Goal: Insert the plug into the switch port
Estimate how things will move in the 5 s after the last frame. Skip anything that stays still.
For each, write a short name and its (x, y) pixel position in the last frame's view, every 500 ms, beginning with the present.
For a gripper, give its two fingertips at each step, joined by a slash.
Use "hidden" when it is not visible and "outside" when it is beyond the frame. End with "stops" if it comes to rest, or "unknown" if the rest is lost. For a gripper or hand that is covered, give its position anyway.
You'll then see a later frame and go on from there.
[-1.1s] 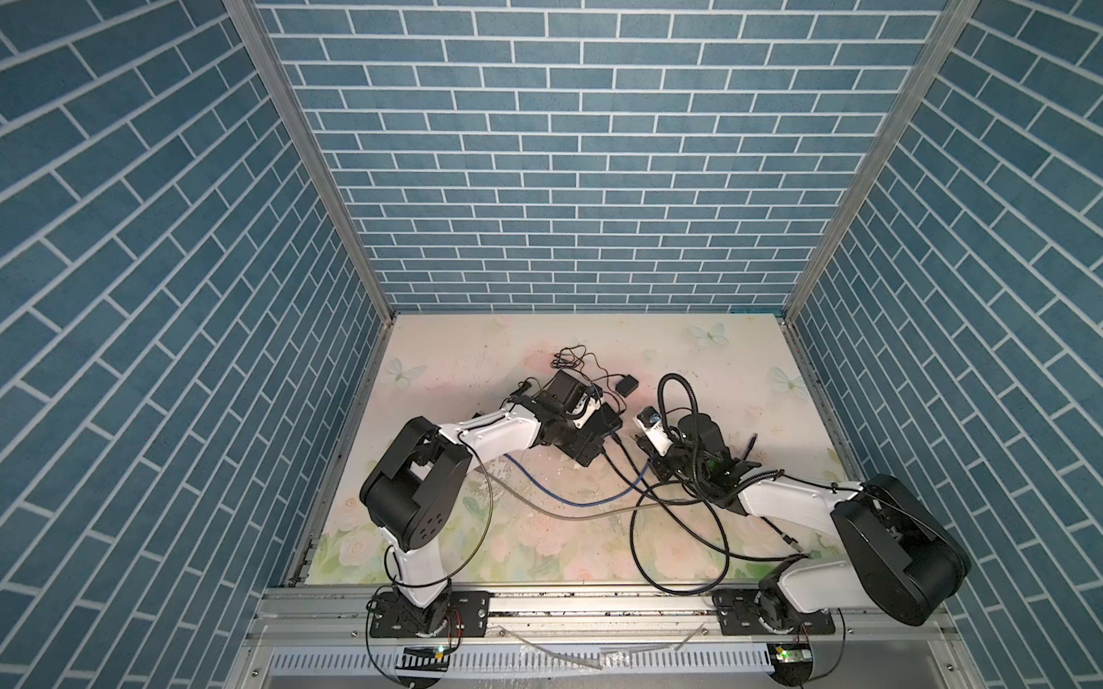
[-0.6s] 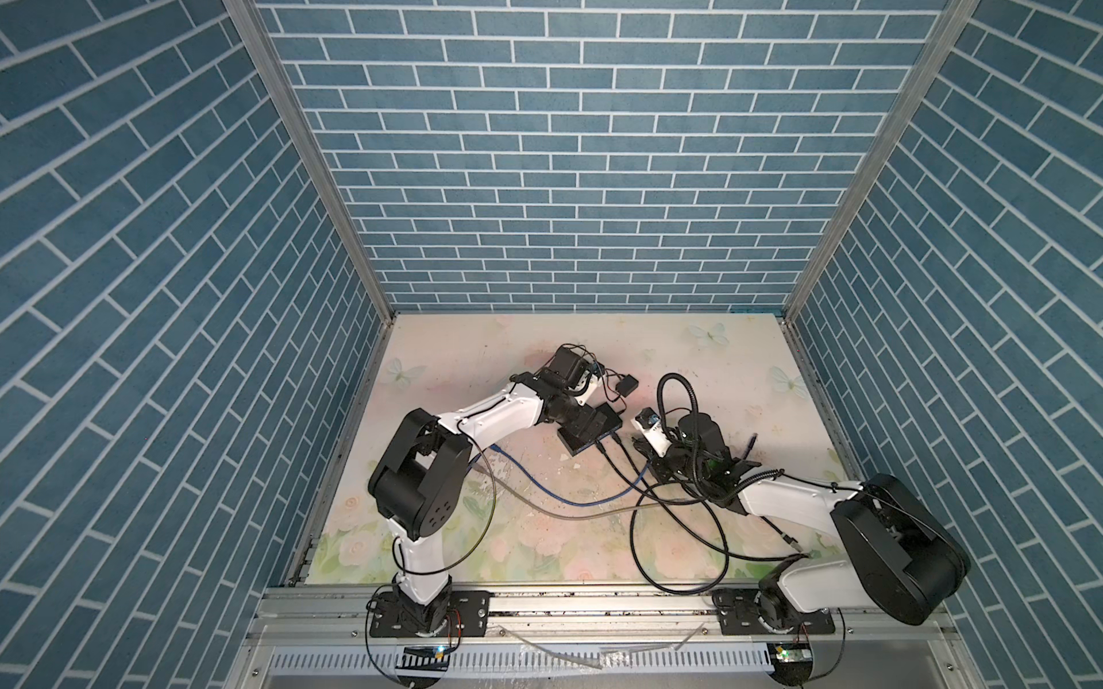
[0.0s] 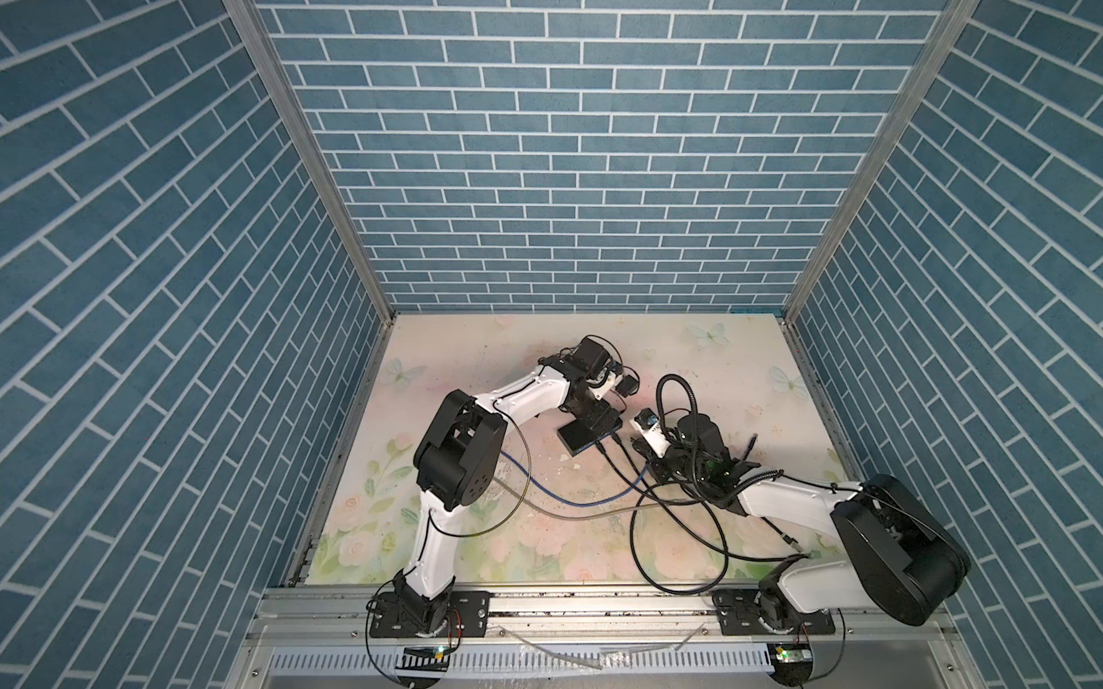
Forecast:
black ethernet cable: (693, 524) (693, 524) (693, 524) (694, 522) (697, 519) (698, 517) (698, 515) (698, 512) (695, 503) stops
robot's right gripper: (635, 446)/(638, 443) (635, 446)/(637, 443) (630, 451)/(632, 449) (622, 465)/(624, 461) (614, 473)/(616, 470) (607, 464)/(609, 461) (607, 462)/(608, 459) (603, 459)/(605, 456) (597, 460)/(599, 457) stops

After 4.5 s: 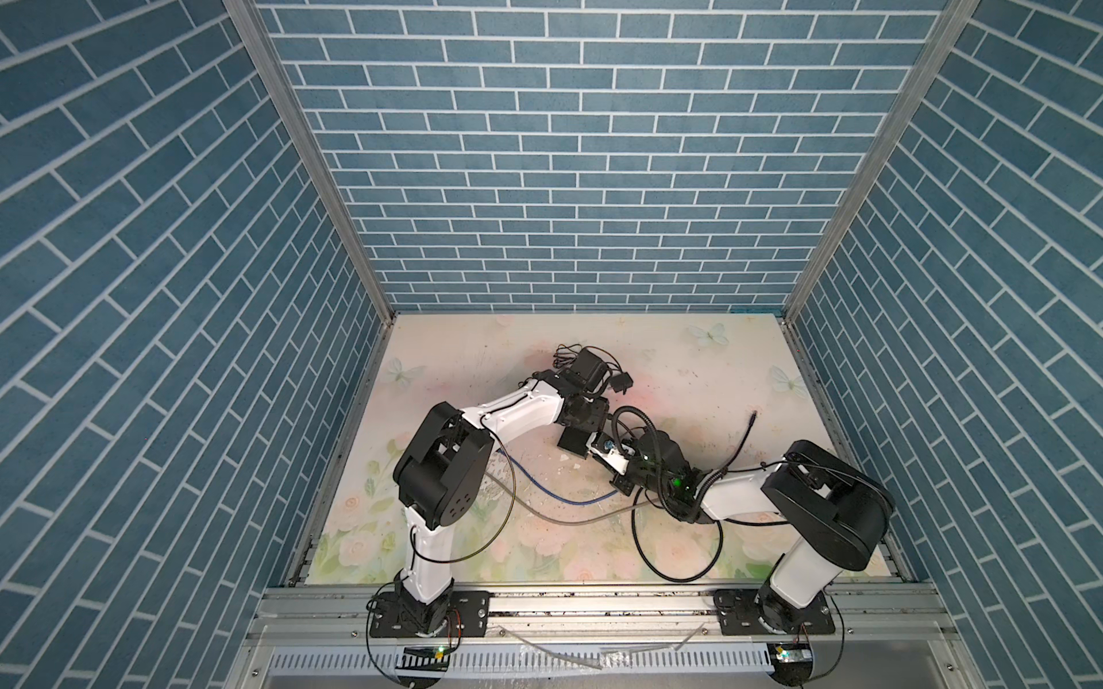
robot's left gripper: (577, 416)/(604, 424) (573, 422)/(600, 429) (572, 421)/(599, 426) (567, 422)/(595, 428) (569, 429)/(595, 433) (567, 434)/(594, 437) (566, 433)/(593, 436) (558, 431)/(597, 437) (558, 396)/(597, 403) (455, 395)/(500, 394) (433, 405)/(476, 405)
robot's right gripper: (594, 456)/(595, 452) (589, 460)/(591, 456) (589, 458)/(590, 455) (587, 460)/(589, 457) (586, 461)/(589, 453) (584, 456)/(597, 434) (601, 453)/(616, 431) (626, 436)/(646, 418) (668, 418)/(693, 405) (723, 411)/(753, 406) (718, 406)/(758, 401)

